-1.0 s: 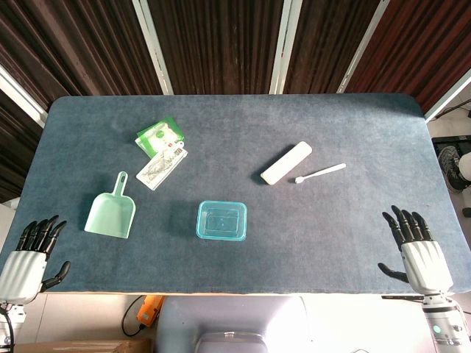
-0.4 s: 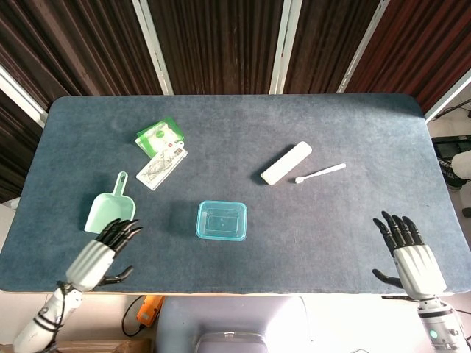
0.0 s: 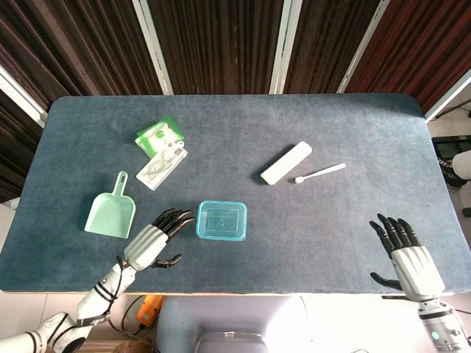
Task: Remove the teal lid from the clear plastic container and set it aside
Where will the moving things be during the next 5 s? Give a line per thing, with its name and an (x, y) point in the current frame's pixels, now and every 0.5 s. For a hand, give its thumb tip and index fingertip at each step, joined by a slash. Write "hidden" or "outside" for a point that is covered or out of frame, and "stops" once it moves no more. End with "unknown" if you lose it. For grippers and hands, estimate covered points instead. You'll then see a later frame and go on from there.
teal lid: (222, 221) (222, 221) (222, 221) (223, 218) (222, 215) (224, 217) (231, 230) (233, 234) stops
clear plastic container: (222, 221) (222, 221) (222, 221) (223, 219) (222, 216) (224, 218) (231, 231) (233, 234) stops
left robot hand: (181, 255)/(194, 218) (205, 251)/(219, 215) (219, 241)/(232, 206) (217, 236)/(231, 201) (216, 234)/(230, 198) (218, 235)/(230, 199) (224, 248)/(237, 212) (225, 252)/(239, 215) stops
right robot hand: (371, 274)/(369, 221) (372, 274)/(370, 221) (376, 273)/(376, 220) (377, 272)/(377, 219) (376, 273)/(376, 220) (368, 274)/(364, 222) (317, 271)/(299, 226) (277, 270)/(263, 247) (258, 264)/(251, 250) (252, 260)/(247, 249) (250, 258)/(247, 248)

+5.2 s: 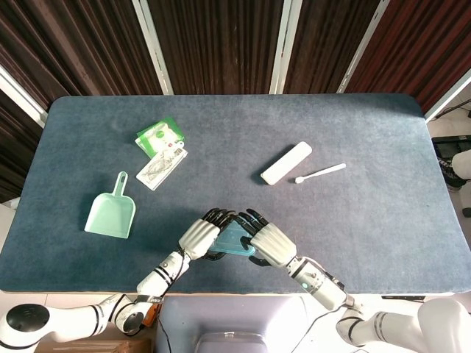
teal lid: (232, 235) (231, 235) (232, 234) (233, 232) (233, 232) (233, 235) (235, 236) (237, 228) (244, 216) (271, 190) (288, 206)
left robot hand: (225, 253)/(236, 215) (225, 253)/(235, 216) (225, 252)/(237, 217) (224, 252)/(237, 217) (223, 255)/(239, 220) (225, 257)/(239, 222) (226, 260)/(240, 225) (224, 255)/(238, 220) (212, 246)/(225, 210) (188, 235)/(197, 197) (163, 236)/(169, 198)
right robot hand: (249, 257)/(247, 248) (248, 257)/(246, 247) (249, 254)/(247, 244) (248, 250)/(246, 239) (249, 246)/(244, 236) (249, 248)/(244, 239) (250, 246)/(246, 239) (252, 240)/(249, 232) (261, 228)/(259, 220) (287, 201)/(286, 194) (300, 218)/(297, 209)

